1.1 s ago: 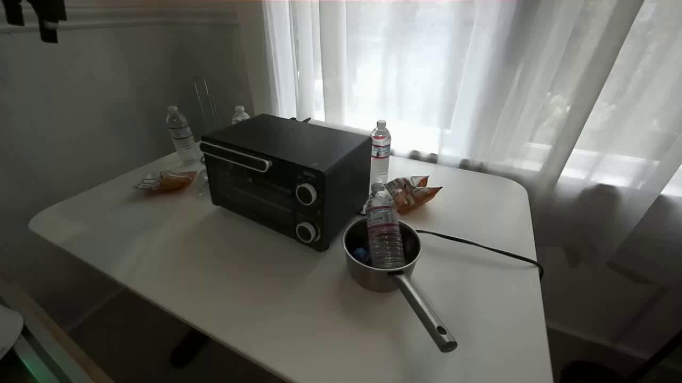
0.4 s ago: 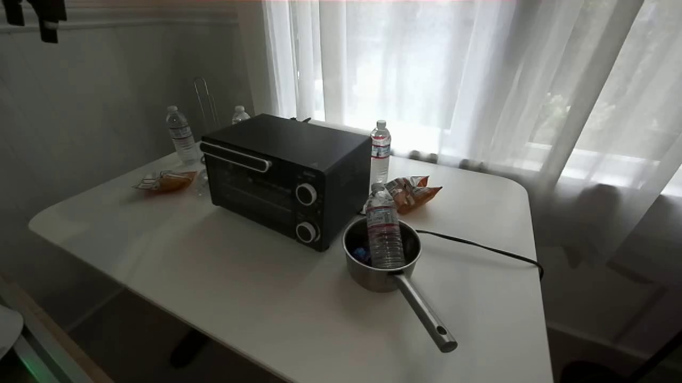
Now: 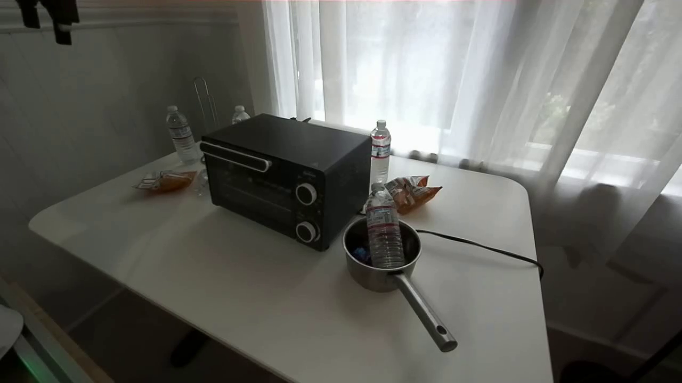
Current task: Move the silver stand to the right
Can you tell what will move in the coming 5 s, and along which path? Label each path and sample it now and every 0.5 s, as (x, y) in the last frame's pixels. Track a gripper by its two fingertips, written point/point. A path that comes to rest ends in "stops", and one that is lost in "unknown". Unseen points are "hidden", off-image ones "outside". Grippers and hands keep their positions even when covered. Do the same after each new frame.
silver wire stand: (209, 120) (209, 120) (209, 120) (209, 120) (209, 120) (211, 97) (213, 60) (216, 22) (257, 2) hidden (413, 4)
gripper: (64, 43)/(34, 29) (114, 55)/(95, 49) (169, 58)/(154, 55) (196, 72)/(182, 67) (206, 83)/(197, 79) (204, 87)/(203, 86) (187, 57)/(186, 57) outside outside outside outside

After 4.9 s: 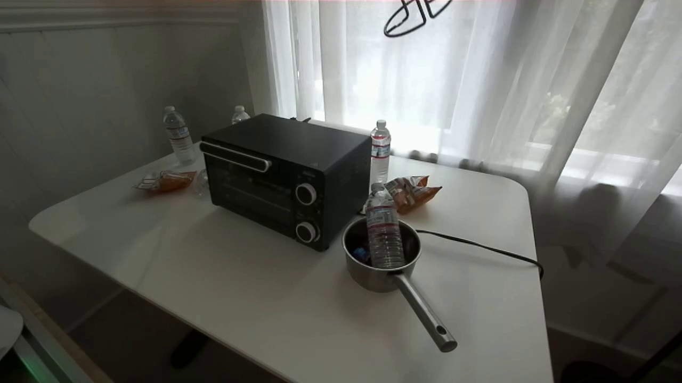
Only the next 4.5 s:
silver wire stand: (411, 3) (423, 7) (444, 17) (479, 76) (478, 142) (489, 188) (497, 216) (499, 231) (497, 240) (497, 247)
gripper: outside outside outside outside (495, 22)/(495, 22) (522, 98)/(523, 97) (532, 135)/(532, 134) (536, 159)/(536, 157) (537, 160)/(538, 149) (513, 81)/(503, 72)

